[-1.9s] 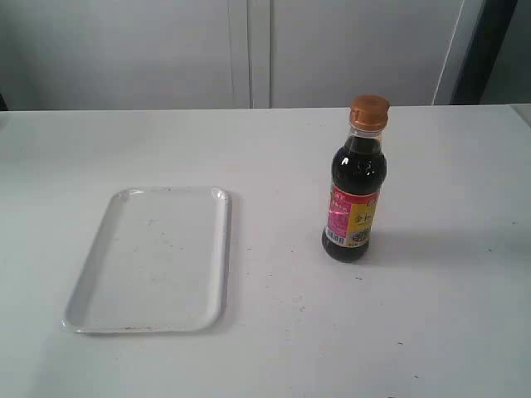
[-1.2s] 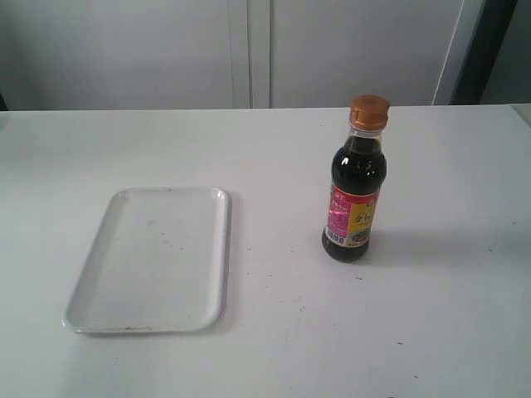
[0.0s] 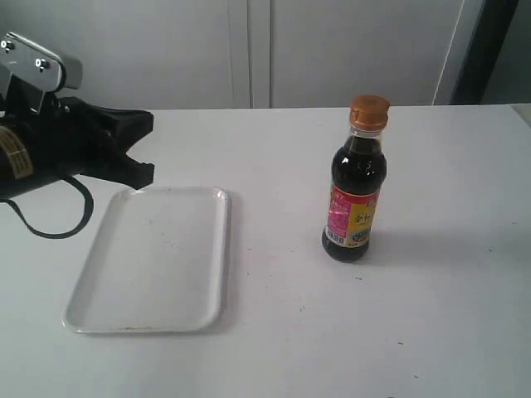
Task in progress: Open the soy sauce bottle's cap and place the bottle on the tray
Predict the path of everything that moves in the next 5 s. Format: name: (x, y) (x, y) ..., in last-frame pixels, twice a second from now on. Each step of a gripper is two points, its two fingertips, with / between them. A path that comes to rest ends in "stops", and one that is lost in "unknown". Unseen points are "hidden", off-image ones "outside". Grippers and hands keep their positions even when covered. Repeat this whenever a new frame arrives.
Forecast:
robot's left gripper: (150, 115)/(153, 116) (201, 128)/(203, 129) (262, 143)/(276, 156) (279, 141)/(313, 185) (295, 141)/(326, 182) (331, 151)/(361, 194) (367, 152)/(399, 191) (370, 160)/(400, 191) (374, 166)/(396, 190) stops

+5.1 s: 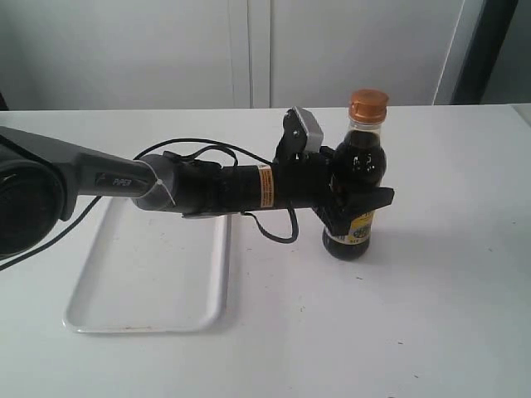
soy sauce bottle with orange cap: (356, 178) (355, 177) (356, 176) (358, 175) (359, 175) (359, 175) (359, 174) (359, 173) (358, 171) (367, 168) (370, 167)
robot's left gripper: (375, 168)/(397, 194) (373, 168)/(396, 192) (372, 168)/(395, 192) (373, 169)/(398, 193) (373, 169)/(398, 193) (372, 170)/(398, 194) (372, 169)/(398, 193) (372, 169)/(397, 193) (371, 169)/(398, 191) (375, 176)/(404, 202) (376, 176)/(405, 203)
robot's right gripper: outside outside outside outside (489, 96)/(489, 96) (452, 110)/(452, 110) (414, 101)/(415, 101) (399, 95)/(399, 95) (381, 94)/(381, 94) (364, 35)/(364, 35) (370, 20)/(370, 20)

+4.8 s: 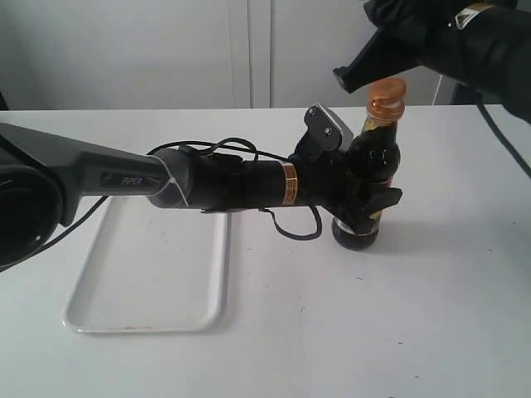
soy sauce bottle with orange cap: (370, 167) (370, 167) (369, 167) (368, 169) (369, 150) (349, 118) (300, 85) (204, 68) (158, 77) (145, 109) (140, 143)
robot's left gripper: (376, 176)/(405, 203) (376, 177)/(405, 203) (376, 177)/(405, 203) (374, 174)/(402, 202) (369, 161)/(396, 193) (366, 121)/(394, 154) (317, 95)/(343, 123) (226, 64)/(250, 85) (173, 78)/(199, 96) (162, 114)/(190, 131) (156, 143)/(184, 161)
robot's right gripper: (368, 12)/(368, 12) (404, 46)/(404, 46) (442, 94)/(442, 94) (452, 136)/(452, 136) (455, 129)/(455, 129) (456, 127)/(456, 127) (452, 135)/(452, 135) (453, 132)/(453, 132) (453, 131)/(453, 131) (453, 132)/(453, 132) (450, 137)/(451, 137)

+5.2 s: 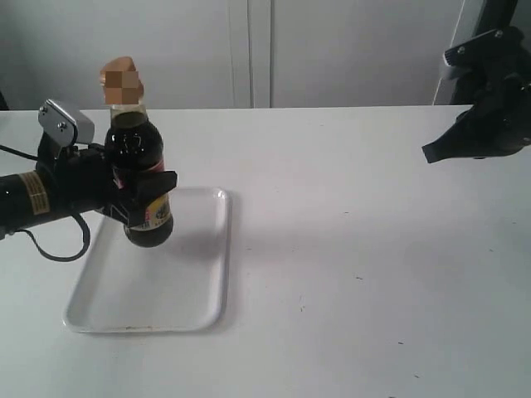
soy sauce bottle with orange cap: (138, 157) (137, 164) (136, 171) (135, 172) (134, 174) (129, 174) (123, 175) stops
robot's left gripper: (152, 155)/(181, 174) (150, 166)/(179, 186) (150, 166)/(179, 189) (147, 168)/(177, 189) (146, 168)/(176, 188) (138, 153)/(182, 178) (131, 140)/(178, 164) (114, 103)/(167, 126) (91, 65)/(150, 86) (70, 6)/(136, 28) outside
robot's right gripper: (447, 145)/(447, 145) (446, 151)/(446, 151) (444, 154)/(444, 154) stops

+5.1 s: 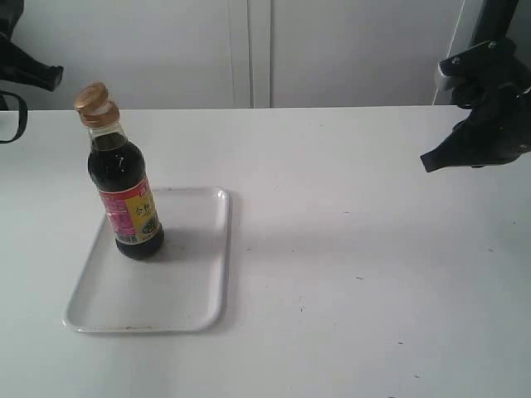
robot's left gripper: outside (18, 66)/(21, 68) (38, 87)/(41, 89) (21, 84)/(24, 87) outside outside outside outside outside outside outside
robot's right gripper: (445, 156)/(445, 156) (452, 164)/(452, 164) (490, 164)/(490, 164) (516, 110)/(516, 110) outside outside outside outside stops

